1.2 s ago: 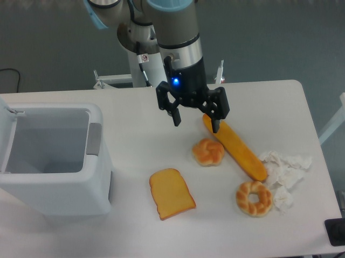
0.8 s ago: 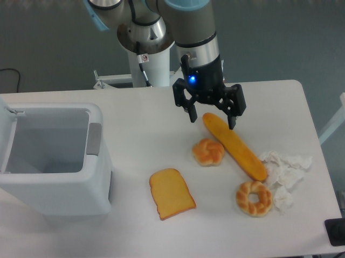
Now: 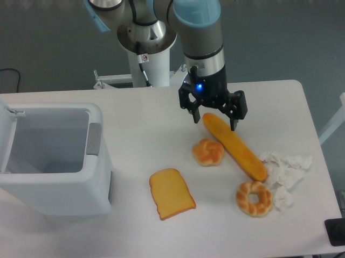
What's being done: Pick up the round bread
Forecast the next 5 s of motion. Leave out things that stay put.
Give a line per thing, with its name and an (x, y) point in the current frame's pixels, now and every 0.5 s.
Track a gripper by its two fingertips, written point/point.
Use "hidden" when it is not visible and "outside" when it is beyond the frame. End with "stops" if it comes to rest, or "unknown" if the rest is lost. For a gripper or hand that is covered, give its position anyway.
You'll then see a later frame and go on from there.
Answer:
gripper: (233, 127)/(199, 120) (230, 141)/(198, 133) (220, 147)/(190, 138) (210, 147)/(183, 137) (216, 153)/(189, 142) (217, 155)/(190, 144) (214, 154)/(189, 144) (212, 155)/(186, 146) (211, 155)/(186, 145) (210, 155)/(187, 146) (207, 155)/(188, 148)

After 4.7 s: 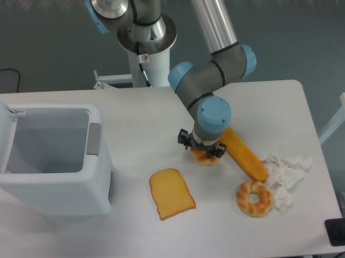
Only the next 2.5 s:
round knotted bread roll: (205, 152) (206, 156) (206, 160) (206, 163) (197, 170) (192, 163)
gripper: (209, 155)/(188, 147) (206, 155)/(189, 148) (200, 153)/(198, 153) (201, 163)/(199, 163) (186, 173)/(184, 172) (183, 158)/(180, 156)

